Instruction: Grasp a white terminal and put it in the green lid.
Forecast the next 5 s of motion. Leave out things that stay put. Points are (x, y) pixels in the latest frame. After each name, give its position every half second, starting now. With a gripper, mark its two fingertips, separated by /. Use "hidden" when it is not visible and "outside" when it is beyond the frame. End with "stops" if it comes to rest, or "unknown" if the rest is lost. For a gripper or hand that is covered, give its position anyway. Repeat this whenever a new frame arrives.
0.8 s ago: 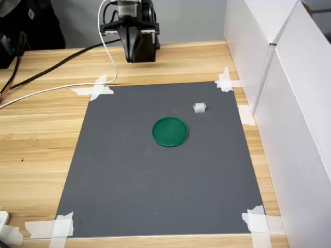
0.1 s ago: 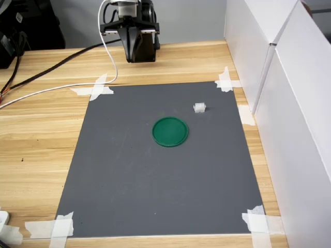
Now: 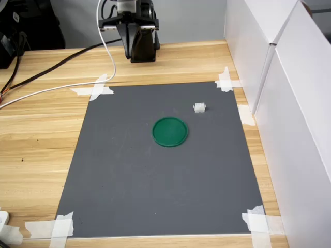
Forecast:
white terminal: (200, 107) (200, 107) (200, 107) (200, 107) (200, 107) (200, 107) (200, 107) (200, 107) (200, 107) (198, 104) (185, 112)
gripper: (130, 62)/(130, 62) (140, 57)/(140, 57) (178, 63)/(178, 63) (187, 75)/(184, 79) (202, 72)/(190, 87) (198, 83)/(192, 101) (199, 90)/(196, 109) (200, 95)/(197, 115) (200, 102)/(198, 110) (197, 102)/(196, 104) (179, 98)/(177, 100)

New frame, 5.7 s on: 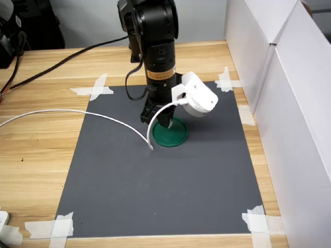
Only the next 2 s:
gripper: (166, 120)/(164, 123) (169, 121)/(164, 130) (183, 117)/(167, 132) (154, 50)/(153, 50) (98, 8)/(98, 8)

